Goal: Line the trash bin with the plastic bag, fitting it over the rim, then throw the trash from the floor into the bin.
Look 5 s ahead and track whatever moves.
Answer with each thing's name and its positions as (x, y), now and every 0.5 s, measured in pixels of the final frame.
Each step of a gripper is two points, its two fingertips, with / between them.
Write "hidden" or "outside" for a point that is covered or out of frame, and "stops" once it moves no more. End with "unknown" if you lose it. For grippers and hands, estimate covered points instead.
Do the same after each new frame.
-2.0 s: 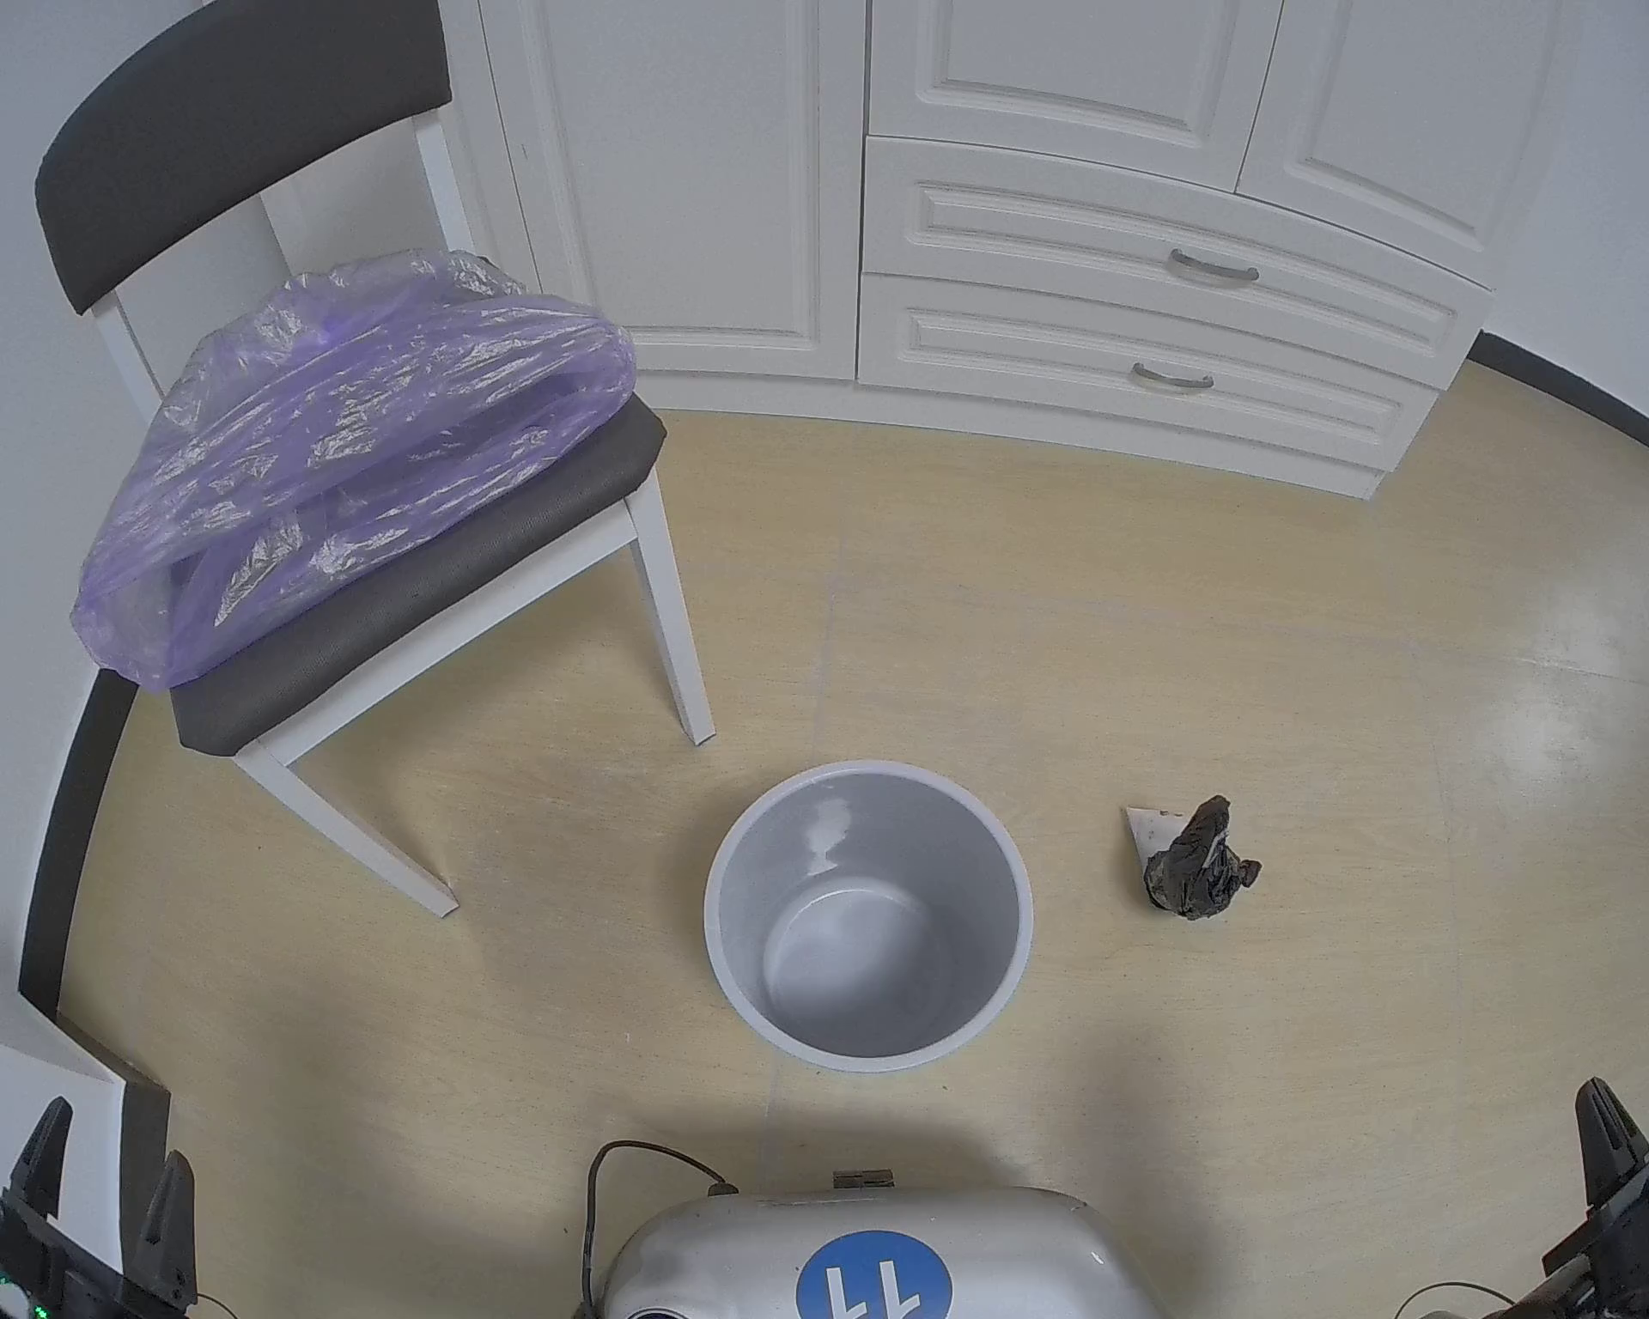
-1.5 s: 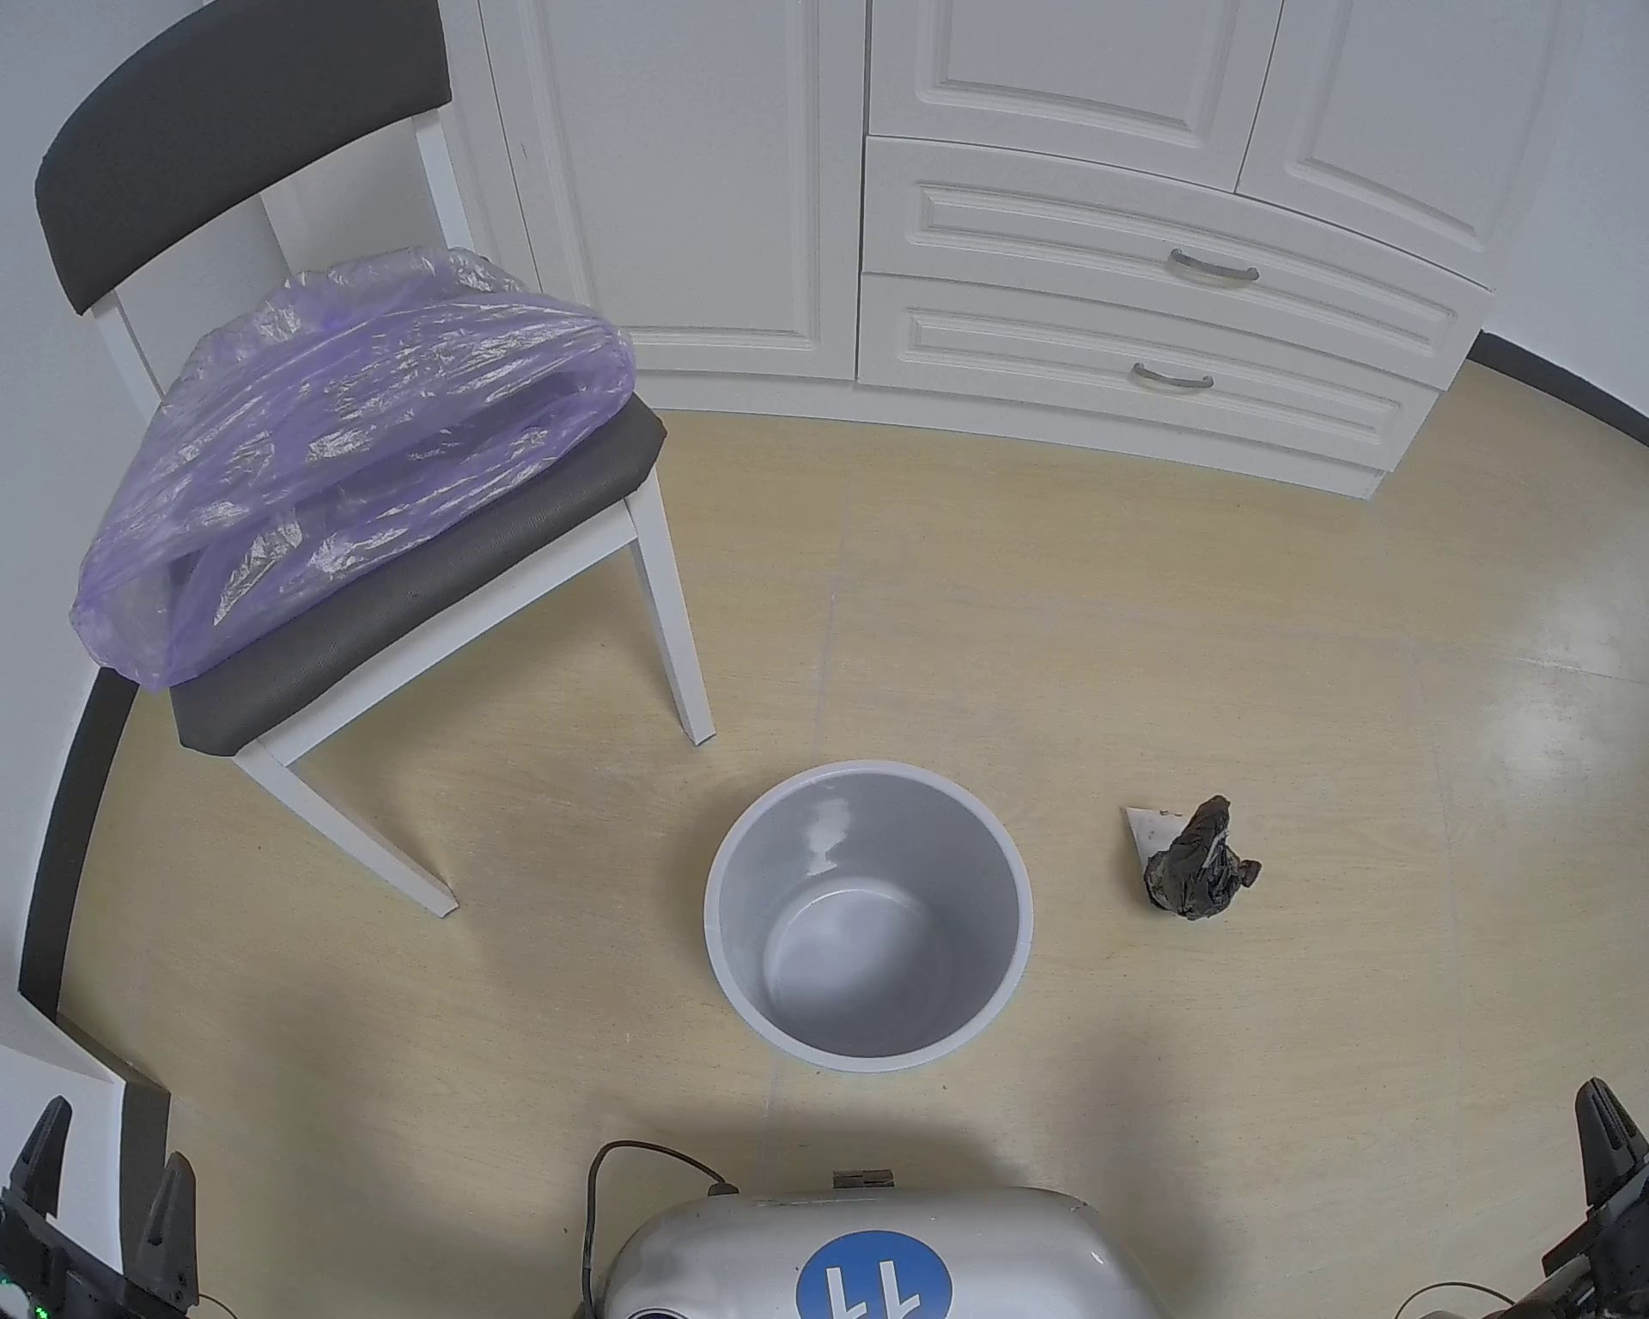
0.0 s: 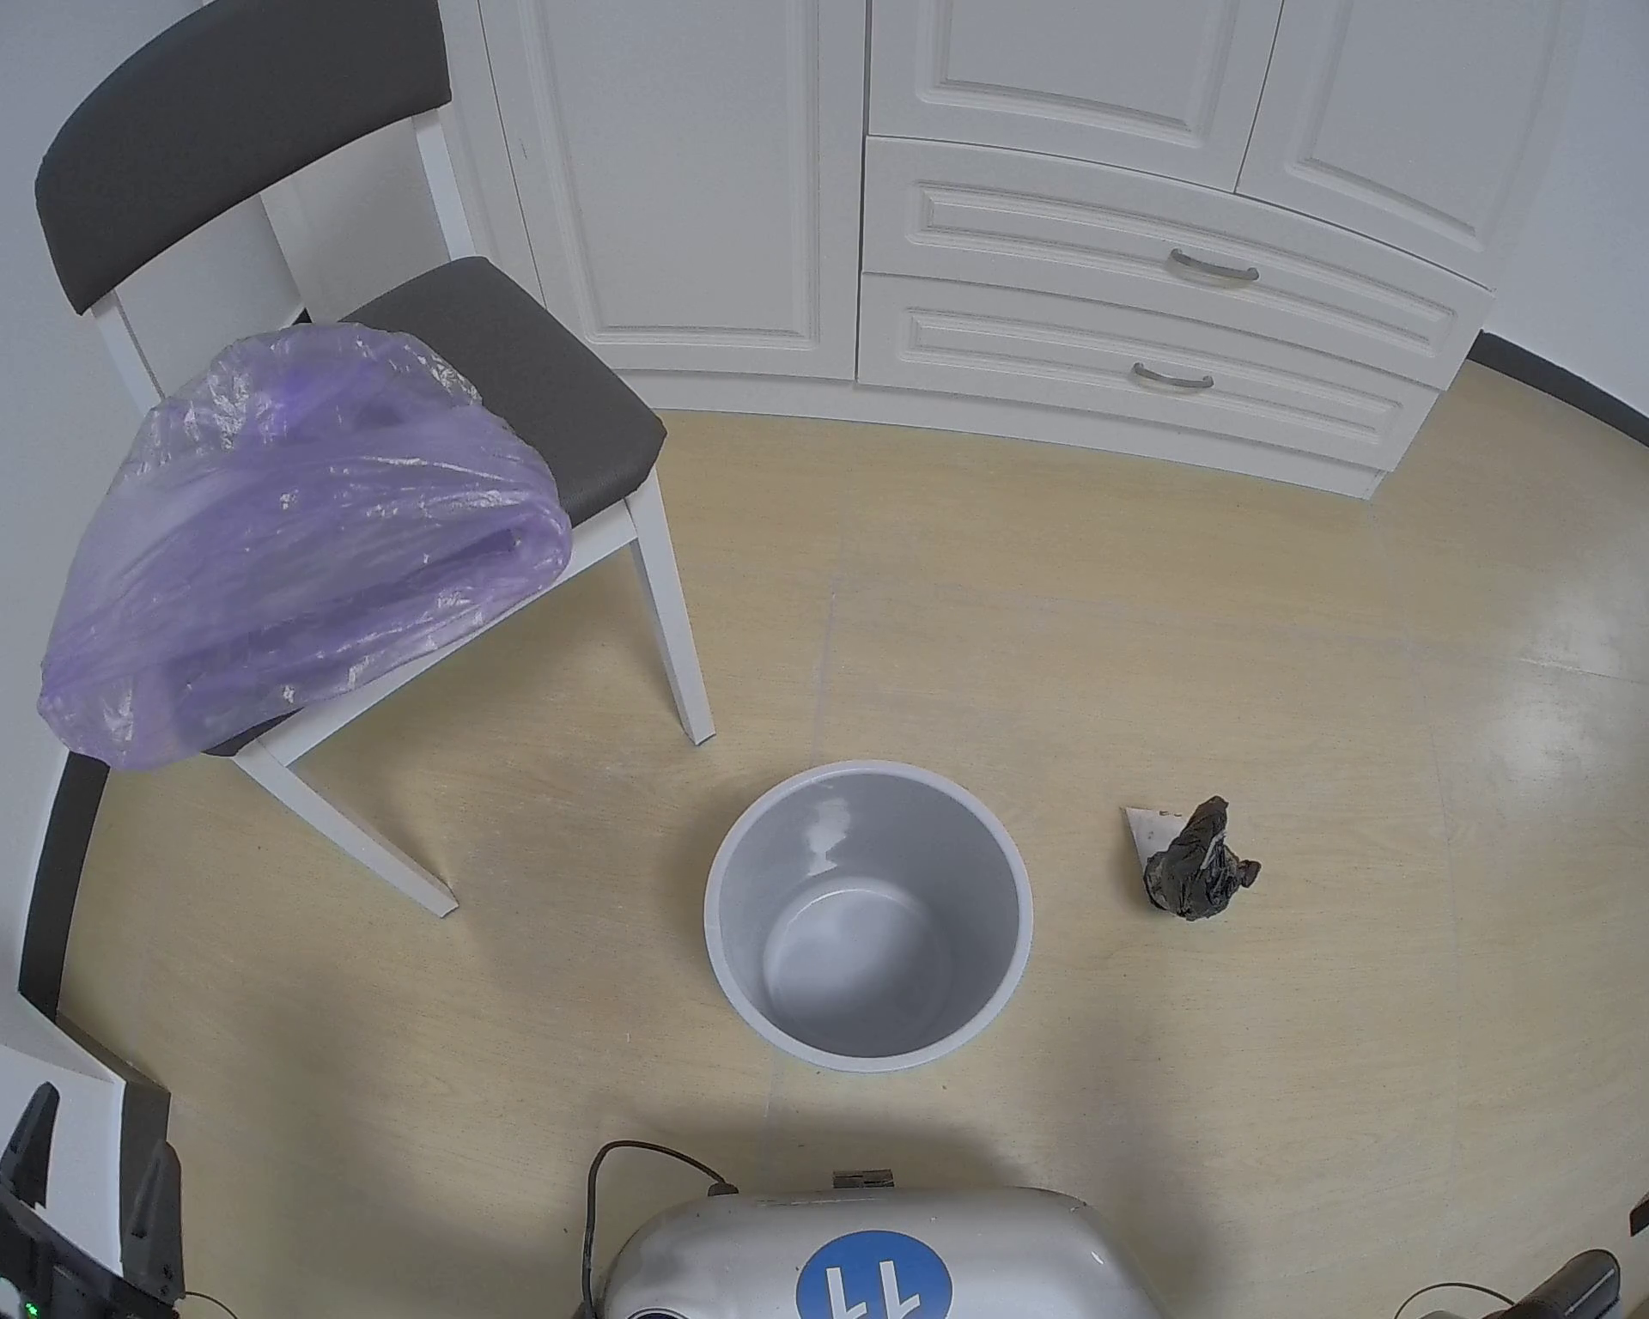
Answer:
purple plastic bag: (294, 546) (299, 587) (299, 587) (299, 587) (299, 587) (299, 587) (313, 578) (376, 552) (466, 518) (557, 514) (597, 532)
robot's left gripper: (55, 1091)/(164, 1143) outside/(32, 938) (54, 755)/(175, 831) (51, 762)/(151, 832) (24, 751)/(121, 803) (23, 710)/(116, 741) (100, 717)/(105, 718) (119, 656)/(124, 655) (193, 524)/(198, 522) (375, 340)/(382, 336) (474, 282)/(482, 277)
robot's right gripper: outside outside outside (1640, 652)/(1642, 653) (1614, 644)/(1617, 645) (1613, 644)/(1615, 645) (1628, 630)/(1630, 631) (1606, 477)/(1609, 480) (1308, 478)/(1315, 480) (1057, 739)/(1065, 738) (846, 974)/(855, 970)

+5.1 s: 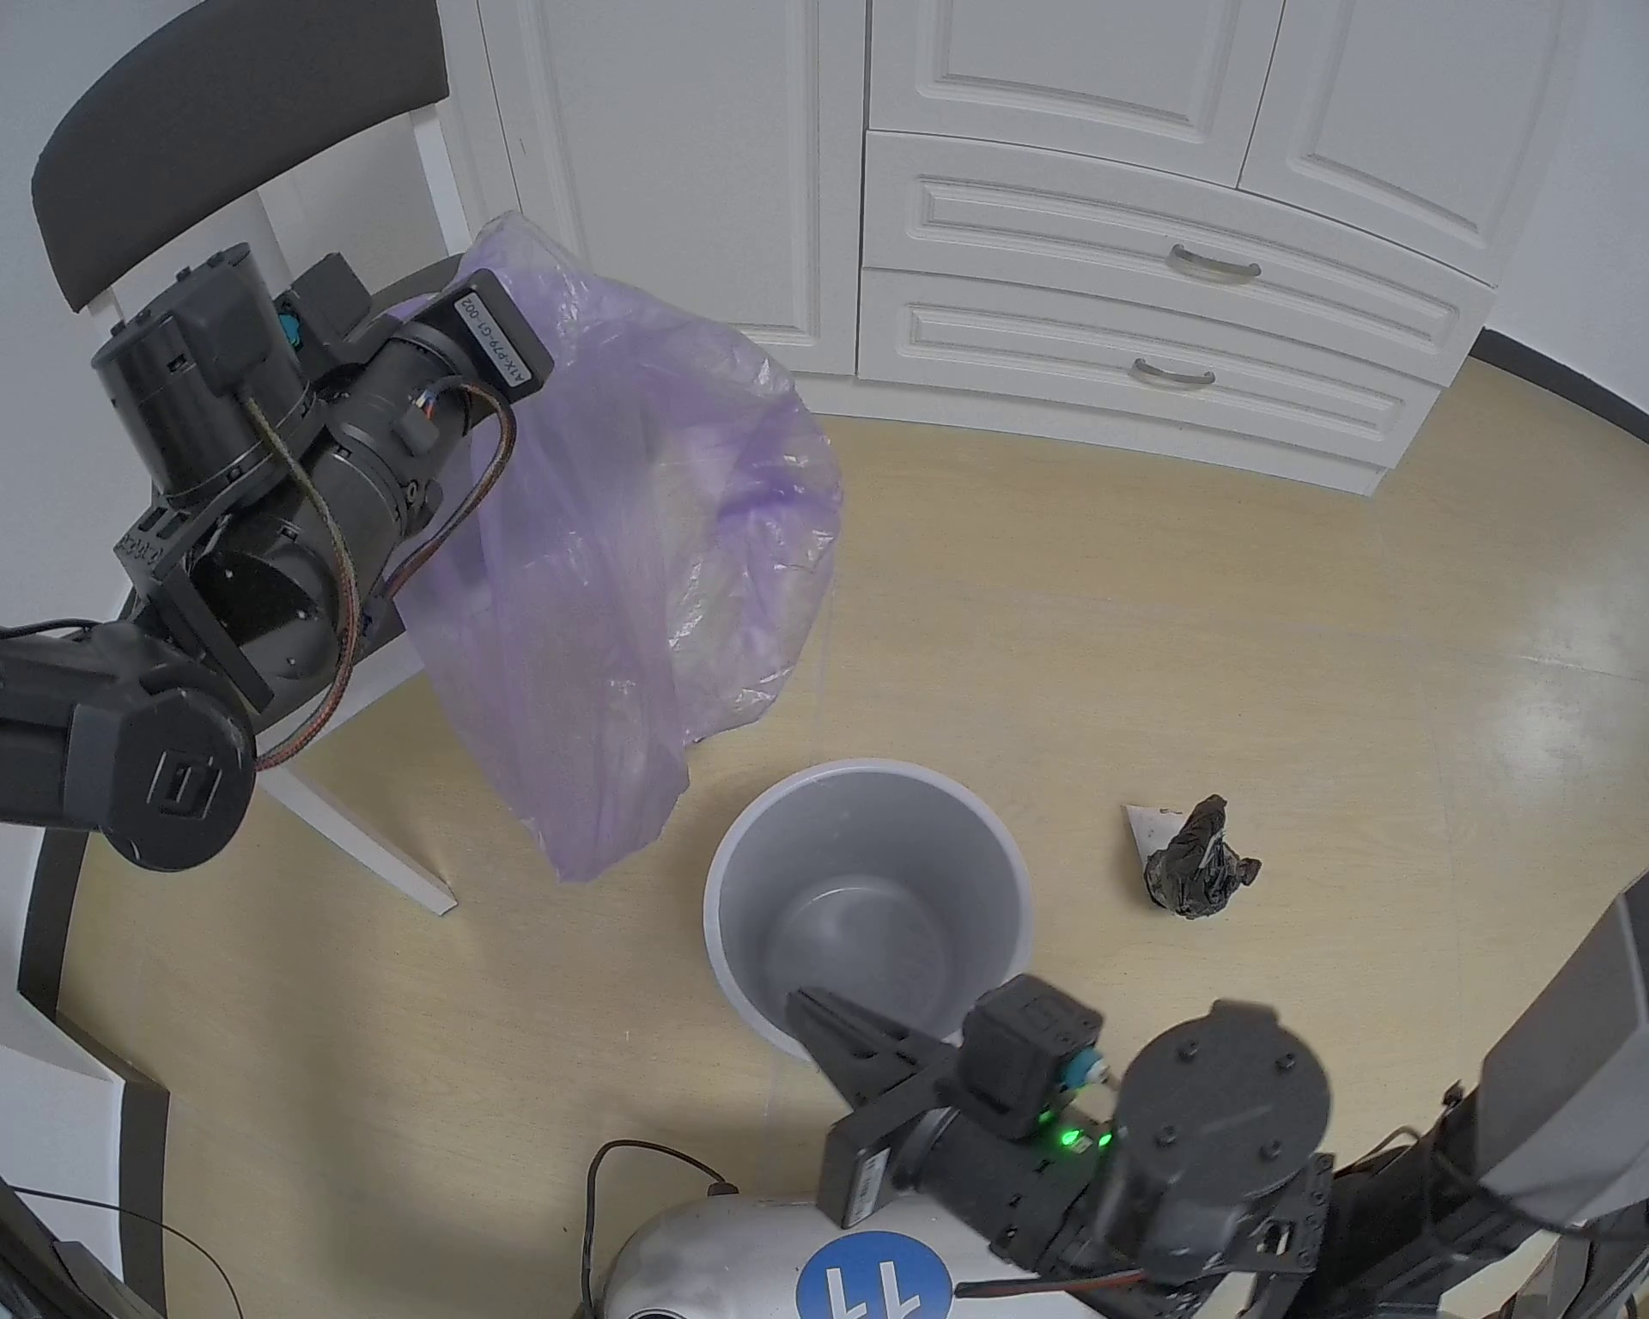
purple plastic bag: (606, 536) (639, 528) (691, 538) (716, 536) (740, 538) (754, 510) (757, 459) (743, 420) (671, 433) (635, 456) (604, 482)
robot's left gripper: (489, 298)/(497, 293) (565, 311)/(574, 306) (568, 260)/(577, 254) (594, 246)/(604, 239) (638, 220)/(649, 212) (650, 224)/(662, 216) (639, 222)/(651, 214) (523, 211)/(533, 203) (421, 220)/(430, 213) (422, 214)/(431, 207) (455, 218)/(465, 211)
robot's right gripper: (794, 1006)/(803, 1001) (649, 1070)/(657, 1067) (633, 1093)/(642, 1090) (541, 1054)/(709, 1020) (530, 982)/(700, 972) (538, 924)/(711, 931) (704, 752)/(869, 775) (850, 642)/(1012, 671) (941, 583)/(1096, 615) (805, 677)/(965, 708) (739, 779)/(882, 810)

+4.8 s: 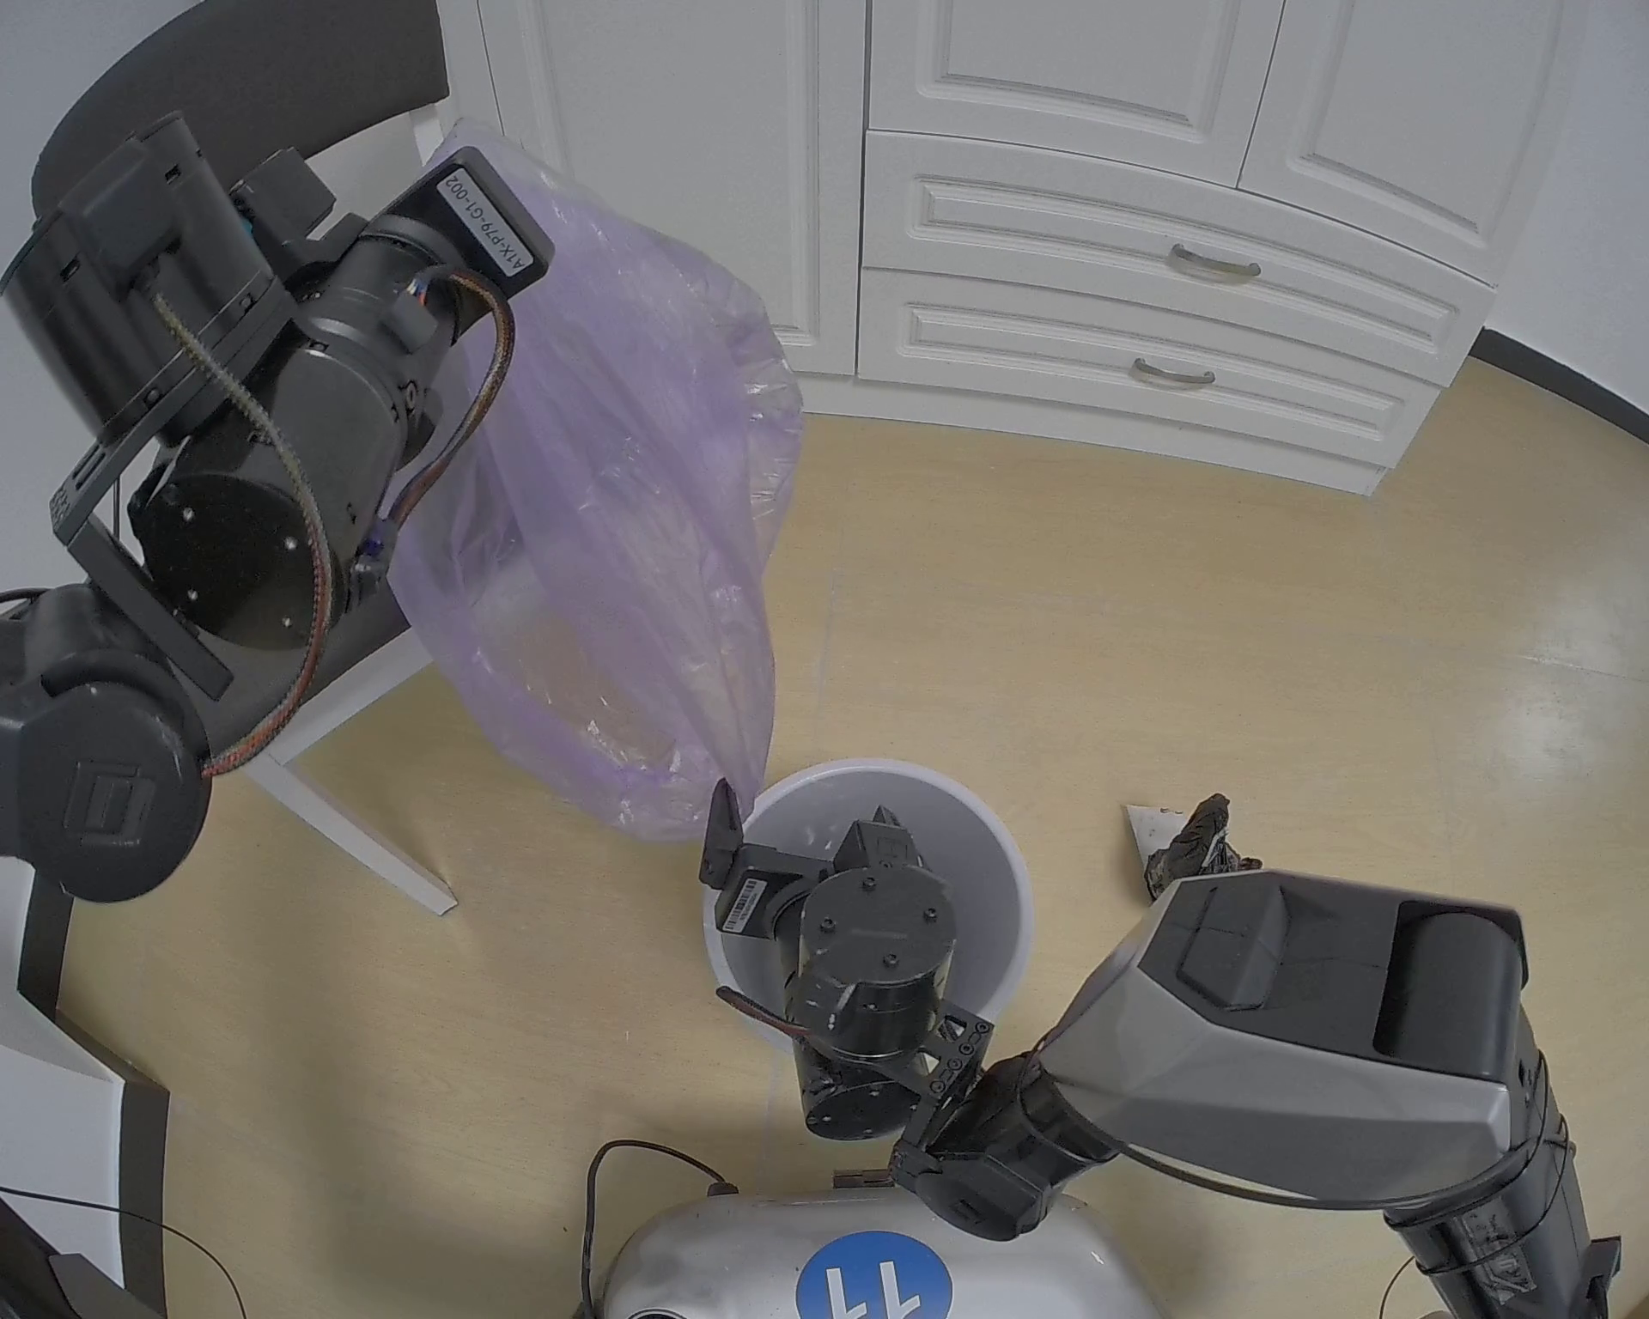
purple plastic bag: (603, 477) (607, 489) (607, 499) (618, 488) (639, 465) (657, 443) (710, 453) (773, 454) (805, 463) (830, 456) (896, 517)
robot's left gripper: (449, 215)/(459, 208) (472, 220)/(482, 213) (493, 206)/(503, 199) (494, 204)/(504, 197) (488, 201)/(498, 194) (448, 217)/(458, 210) (449, 259)/(458, 253) (488, 321)/(498, 316) (520, 362)/(530, 358) (521, 361)/(531, 357) (556, 408)/(566, 405)
robot's right gripper: (731, 786)/(878, 814) (671, 820)/(822, 849) (583, 858)/(730, 886) (585, 813)/(725, 848) (720, 696)/(845, 746) (845, 675)/(965, 708) (967, 637)/(1092, 654) (1111, 589)/(1230, 600) (1167, 561)/(1284, 574) (1199, 571)/(1207, 572) (1252, 541)/(1258, 541)

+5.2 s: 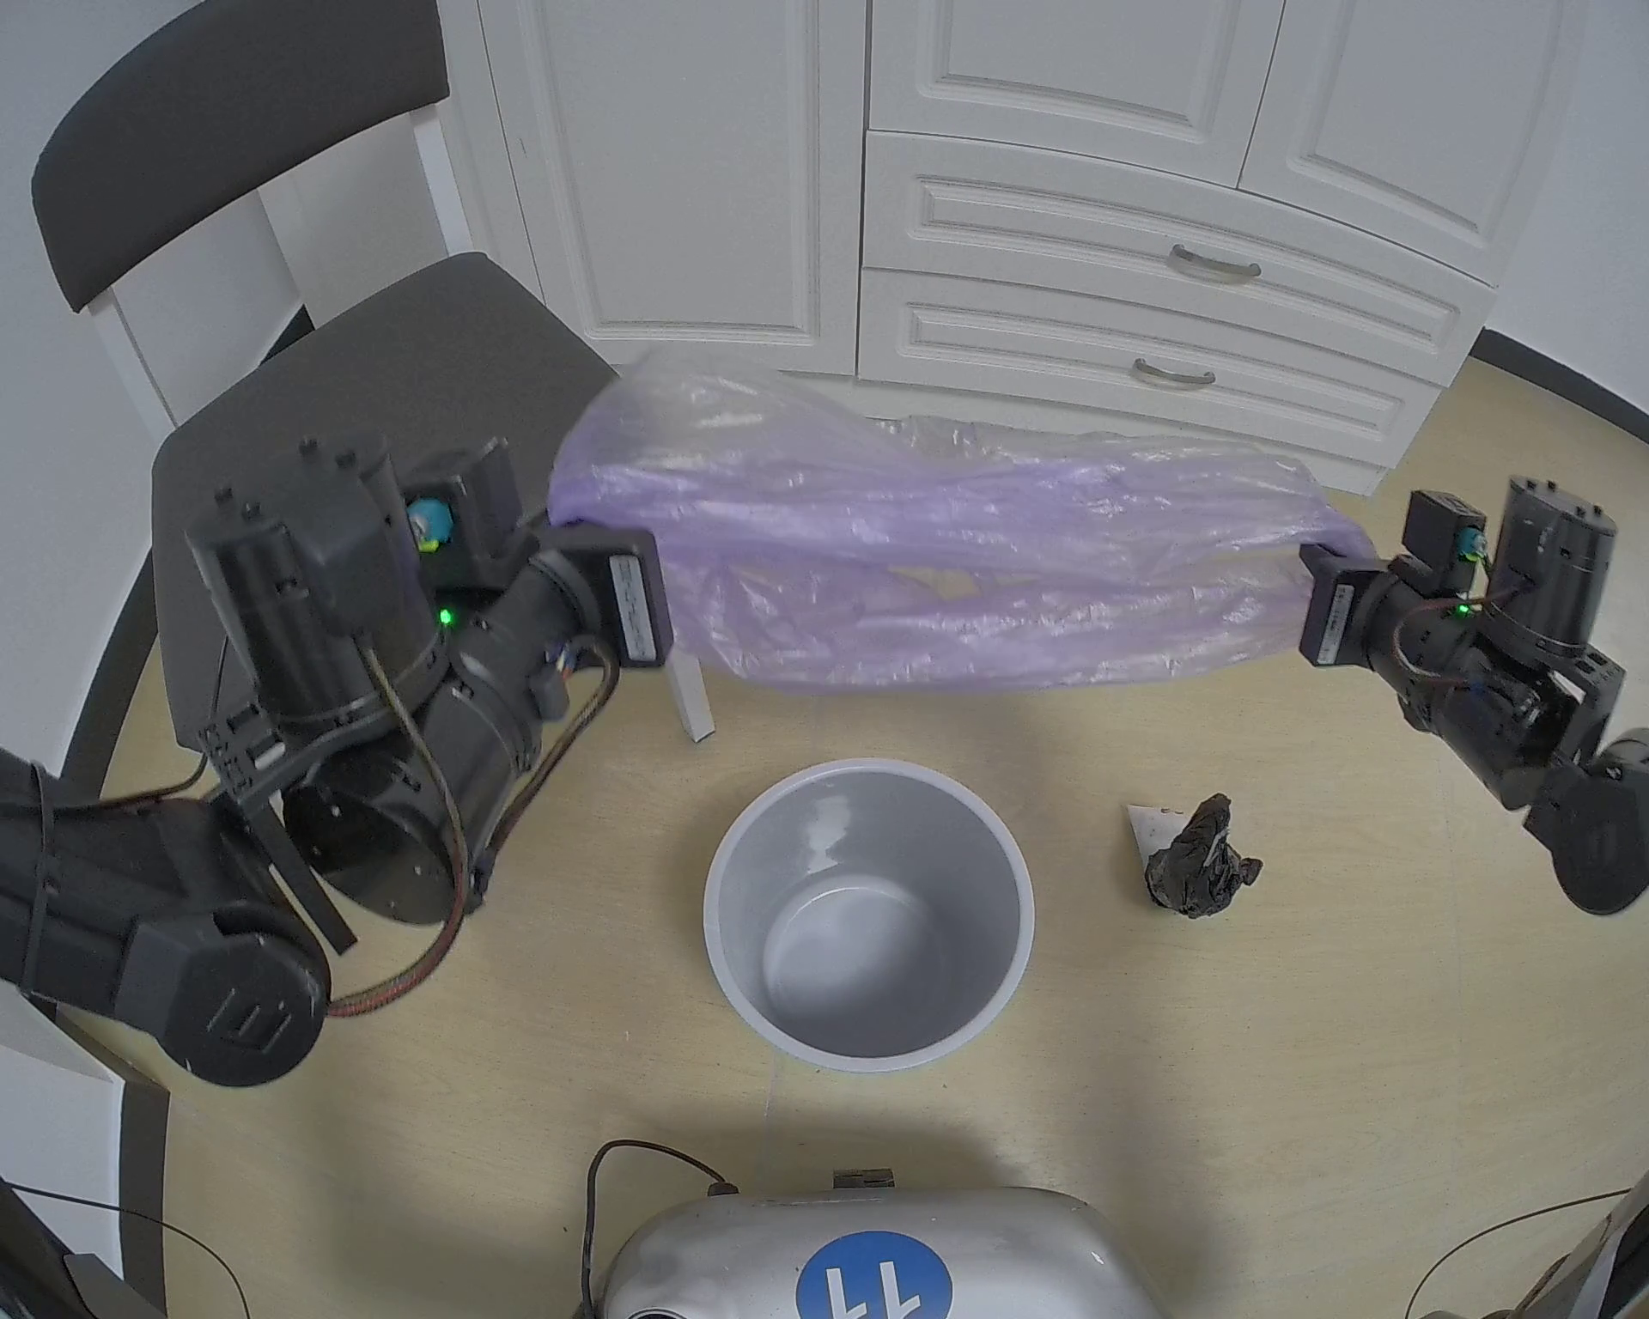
purple plastic bag: (922, 541) (932, 598) (942, 656) (937, 713) (896, 778) (917, 799) (926, 803) (928, 810) (962, 808) (1005, 804) (954, 845)
robot's left gripper: (589, 501)/(600, 501) (605, 619)/(616, 621) (551, 620)/(560, 622) (541, 628)/(550, 631) (563, 686)/(572, 687) (582, 639)/(591, 636) (539, 689)/(547, 688) (528, 693)/(535, 693) (679, 658)/(689, 658) (873, 768)/(885, 769) (876, 812)/(888, 813)
robot's right gripper: (1307, 549)/(1313, 550) (1370, 597)/(1377, 593) (1385, 705)/(1391, 700) (1358, 761)/(1364, 756) (1266, 846)/(1271, 842) (1278, 787)/(1283, 785) (1315, 837)/(1319, 833) (1325, 849)/(1329, 845) (1240, 760)/(1245, 756) (1100, 803)/(1107, 798) (1032, 873)/(1038, 869)

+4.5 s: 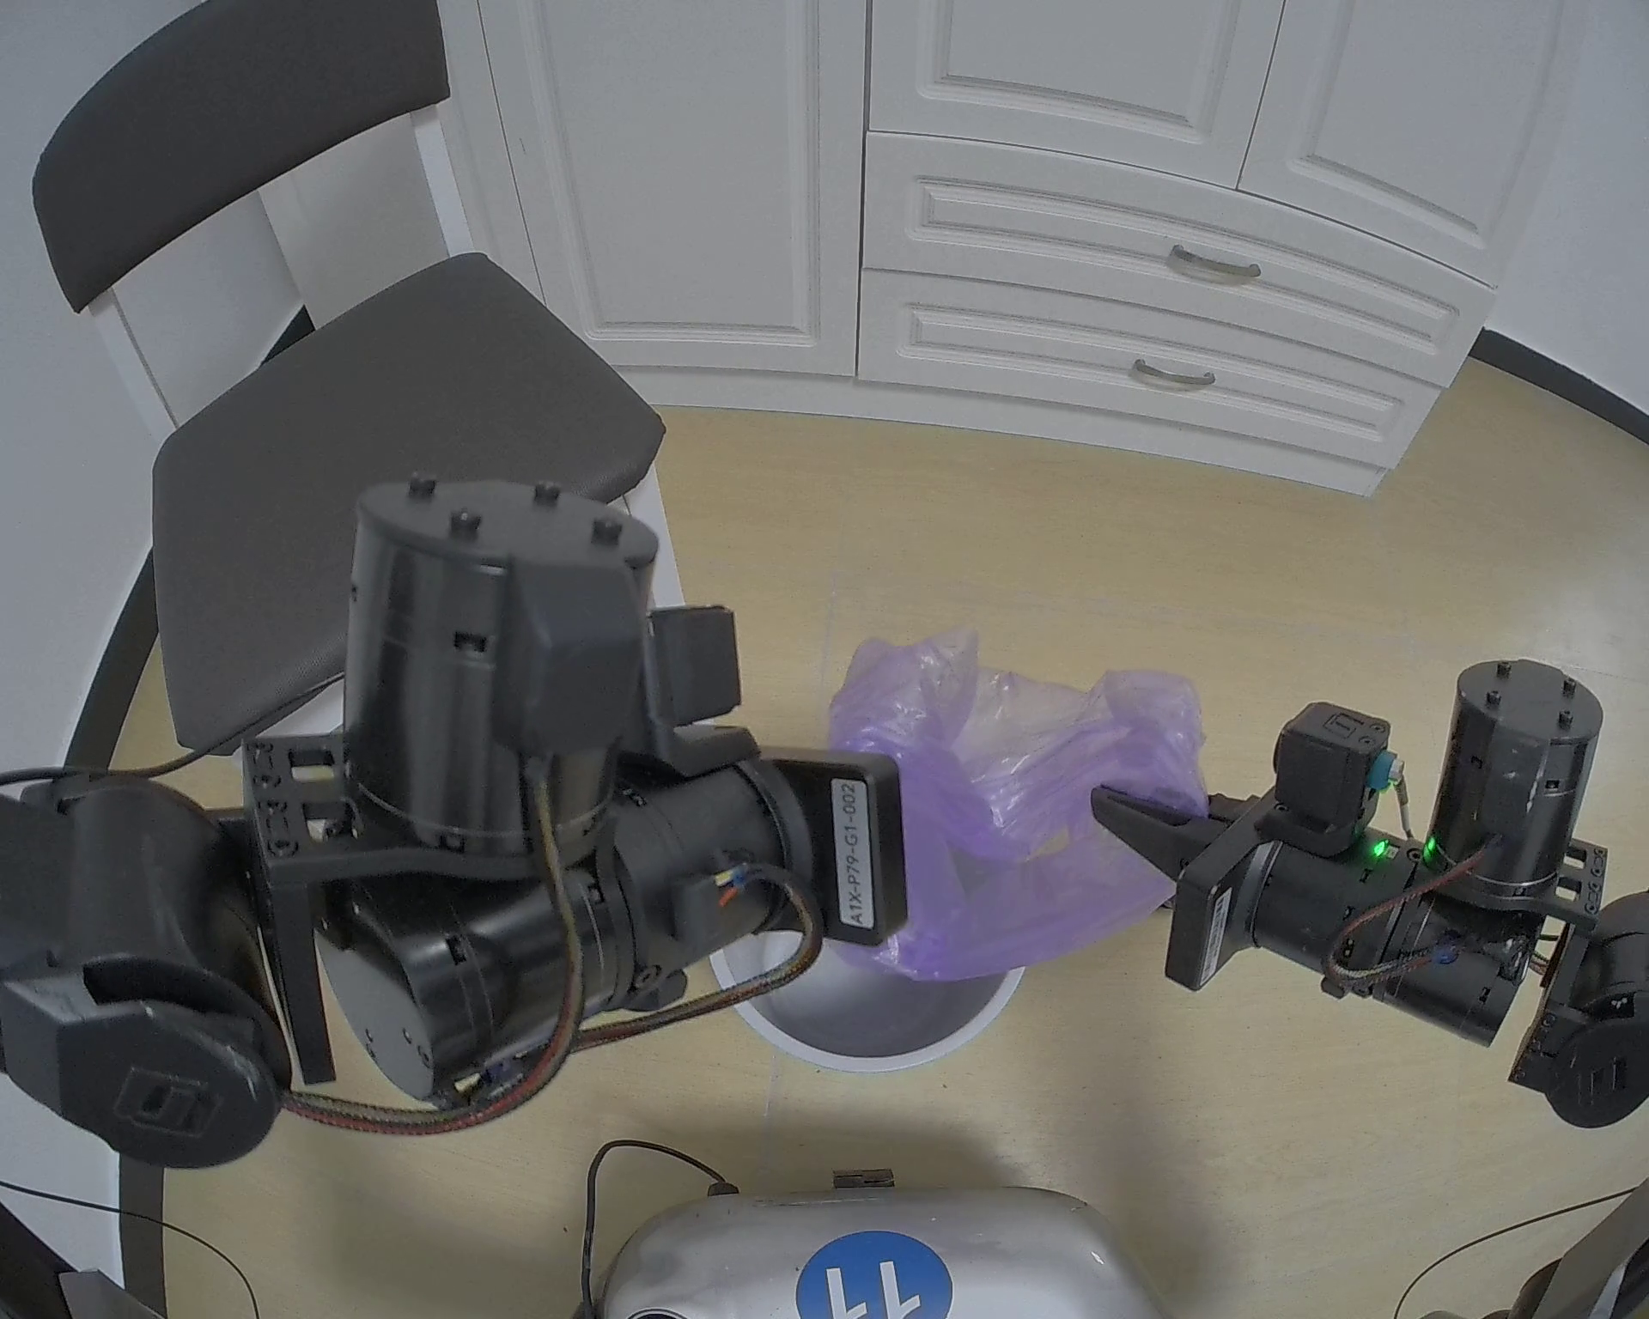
purple plastic bag: (1005, 804) (954, 845) (904, 885) (902, 886) (904, 899) (900, 922) (905, 935) (903, 937) (897, 931) stops
robot's left gripper: (873, 768)/(885, 769) (876, 812)/(888, 813) (857, 784)/(868, 785) (898, 755)/(907, 754) (888, 790)/(895, 788) (864, 829)/(871, 828) (791, 882)/(799, 883) (654, 860)/(661, 862) (614, 849)/(621, 852) (592, 852)/(599, 854) (590, 856)/(597, 858)
robot's right gripper: (1100, 803)/(1107, 798) (1032, 873)/(1038, 869) (979, 933)/(986, 929) (1008, 880)/(1014, 878) (1014, 880)/(1020, 879) (983, 893)/(988, 892) (1019, 900)/(1024, 897) (1094, 912)/(1099, 908) (1138, 933)/(1143, 928) (1160, 941)/(1164, 936) (1172, 943)/(1176, 939)

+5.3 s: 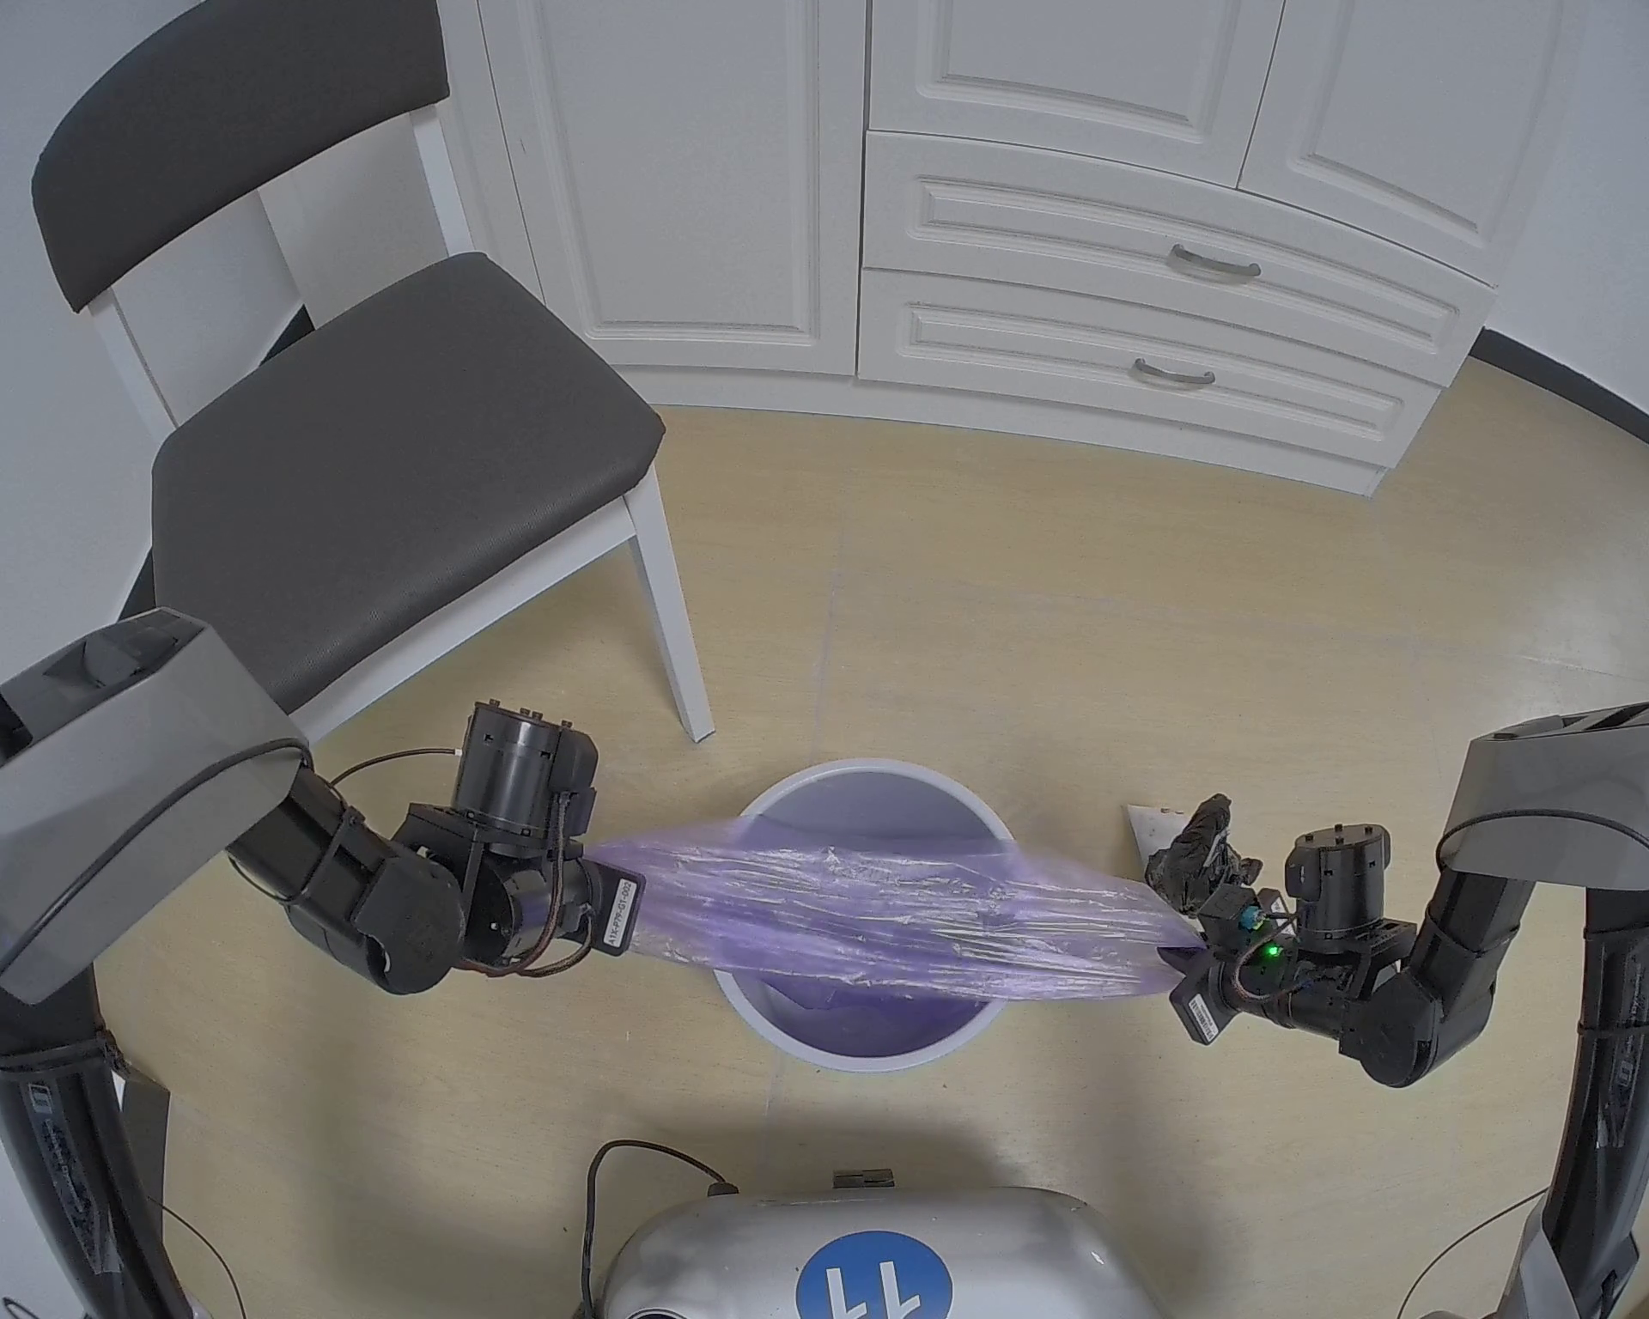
purple plastic bag: (886, 930) (881, 956) (876, 974) (876, 989) (884, 996) (893, 988) (899, 972) stops
robot's left gripper: (590, 874)/(597, 877) (586, 921)/(592, 925) (564, 967)/(569, 972) (562, 988)/(567, 993) (593, 1001)/(599, 1005) (649, 922)/(656, 925) (643, 900)/(650, 903) (643, 895)/(649, 898) (635, 913)/(641, 916) (610, 914)/(616, 916) (606, 909)/(612, 912)
robot's right gripper: (1166, 952)/(1170, 947) (1174, 978)/(1177, 973) (1181, 1028)/(1184, 1022) (1176, 1056)/(1179, 1050) (1162, 1051)/(1164, 1046) (1146, 1006)/(1150, 1001) (1147, 987)/(1153, 980) (1128, 1026)/(1187, 932) (1168, 1010)/(1203, 926) (1173, 1015)/(1208, 939) (1189, 1001)/(1217, 924)

